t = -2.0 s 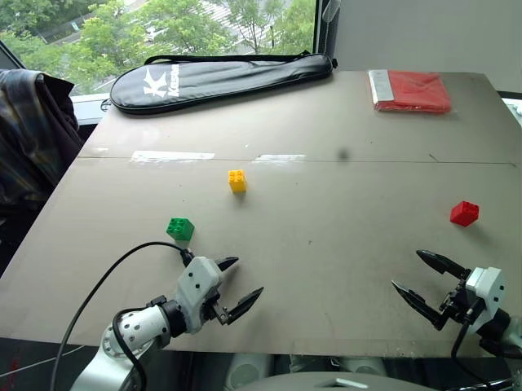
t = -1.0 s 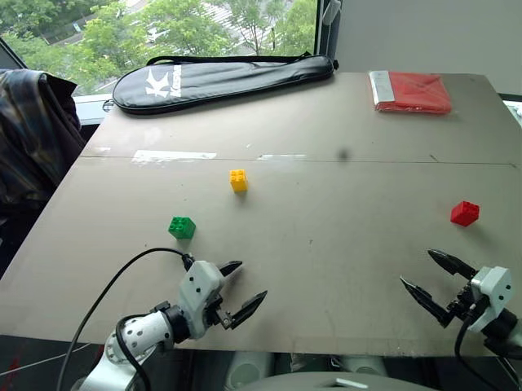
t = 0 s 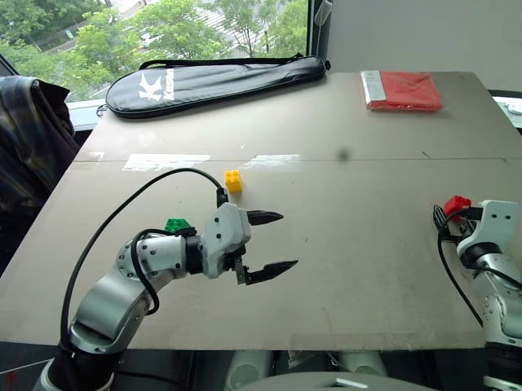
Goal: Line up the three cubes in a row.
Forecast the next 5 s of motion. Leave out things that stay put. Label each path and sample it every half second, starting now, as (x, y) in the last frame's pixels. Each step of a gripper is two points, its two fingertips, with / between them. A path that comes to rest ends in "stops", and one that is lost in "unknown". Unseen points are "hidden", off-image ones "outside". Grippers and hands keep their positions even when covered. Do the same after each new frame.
red toy cube: (457, 207) (455, 202) (388, 231) (363, 233) stops
green toy cube: (177, 229) (173, 232) hidden (172, 231) (170, 231) (170, 231) (170, 231) (175, 227) (177, 225) (176, 225) (228, 219)
left gripper: (284, 217)/(298, 261) (290, 219)/(299, 266) (279, 228)/(283, 275) (268, 237)/(273, 286) (265, 235)/(273, 284) (263, 232)/(272, 280) (256, 233)/(269, 277) (193, 223)/(229, 243) (157, 226)/(195, 228) (166, 226)/(190, 223) (219, 220)/(237, 228)
right gripper: (476, 205)/(435, 205) (467, 201)/(444, 202) (396, 223)/(383, 240) (360, 220)/(362, 244) (354, 220)/(363, 250) (357, 212)/(365, 248) (361, 211)/(367, 246) (376, 197)/(381, 237) (385, 197)/(392, 240) (391, 200)/(400, 246) (395, 199)/(402, 244)

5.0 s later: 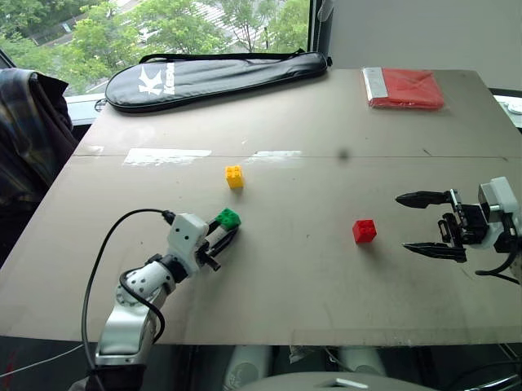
green toy cube: (228, 219) (317, 225) (326, 226) stops
left gripper: (219, 220)/(237, 228) (312, 217)/(321, 235) (321, 218)/(329, 236) (322, 219)/(329, 240) (326, 212)/(330, 244) (327, 206)/(333, 238) (316, 189)/(326, 223) (267, 162)/(291, 185) (218, 164)/(254, 169) (218, 170)/(255, 174) (219, 174)/(255, 177)
right gripper: (395, 199)/(402, 244) (396, 203)/(402, 248) (399, 205)/(404, 250) (403, 201)/(406, 244) (405, 203)/(407, 244) (403, 205)/(405, 246) (402, 204)/(404, 245) (402, 200)/(403, 241) (405, 193)/(404, 234) (409, 185)/(406, 225) (411, 180)/(408, 219)

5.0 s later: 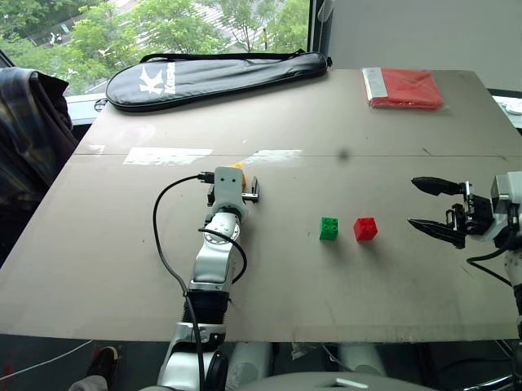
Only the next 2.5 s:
red toy cube: (365, 229) (365, 229) (365, 229) (364, 228) (360, 226) (355, 226)
yellow toy cube: (237, 175) (249, 182) (288, 219) (297, 226) (293, 226) (287, 226)
left gripper: (219, 174)/(255, 177) (241, 184)/(257, 188) (280, 216)/(290, 230) (291, 219)/(296, 237) (288, 214)/(292, 236) (283, 203)/(285, 238)
right gripper: (411, 180)/(408, 219) (410, 181)/(407, 220) (409, 186)/(406, 224) (410, 192)/(408, 231) (408, 191)/(407, 231) (406, 190)/(405, 231)

